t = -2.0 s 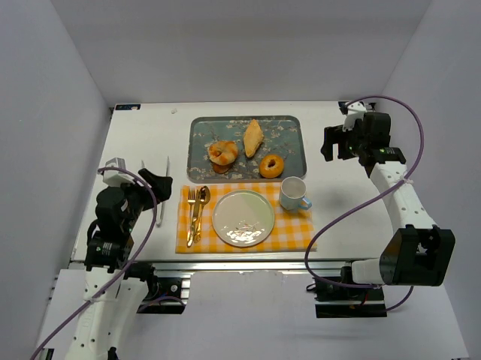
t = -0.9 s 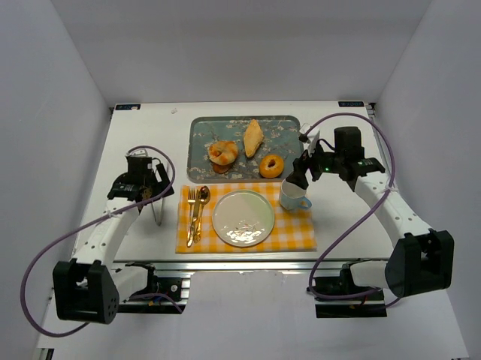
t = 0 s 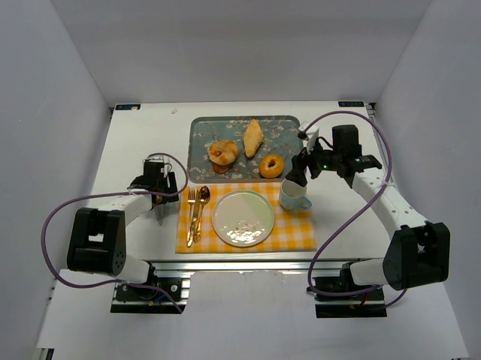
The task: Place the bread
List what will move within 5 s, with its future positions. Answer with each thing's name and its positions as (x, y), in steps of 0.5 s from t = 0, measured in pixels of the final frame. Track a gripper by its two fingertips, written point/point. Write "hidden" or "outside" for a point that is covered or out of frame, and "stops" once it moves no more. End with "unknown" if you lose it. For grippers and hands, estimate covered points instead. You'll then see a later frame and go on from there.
metal tongs: (159, 190) (163, 187) (169, 177) (184, 169) (197, 170) (199, 174) (203, 188) (210, 208) (211, 221) (208, 215) (197, 183)
round golden twisted bread roll: (222, 152) (222, 152) (222, 152) (222, 152) (223, 152) (227, 156) (238, 170) (253, 194) (255, 213) (253, 217) (253, 217)
robot's left gripper: (152, 200)/(172, 197) (161, 193)/(168, 192) (166, 189)/(172, 188) (180, 176)/(190, 172) (191, 177)/(200, 172) (197, 174)/(199, 172) (198, 181)/(200, 180) (208, 212)/(210, 211) (209, 230)/(213, 228) (202, 222)/(209, 219) (194, 186)/(204, 184)

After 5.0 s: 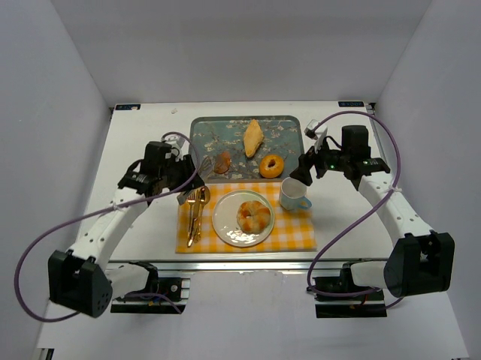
metal tongs: (195, 180) (200, 176) (203, 176) (203, 179) (202, 187) (201, 214) (203, 217) (198, 208) (181, 189) (156, 182) (155, 185)
small brown bread piece: (221, 163) (221, 163) (222, 163) (224, 163) (231, 165) (233, 198) (234, 207) (231, 211) stops
robot's left gripper: (194, 185)/(204, 183) (194, 183)/(204, 182) (199, 183)/(206, 182) (201, 185)/(206, 184) (200, 194)/(204, 193) (200, 225)/(204, 224) (198, 228)/(206, 227) (196, 218)/(204, 216) (179, 189)/(181, 188) (151, 188)/(165, 185) (147, 190)/(163, 187)

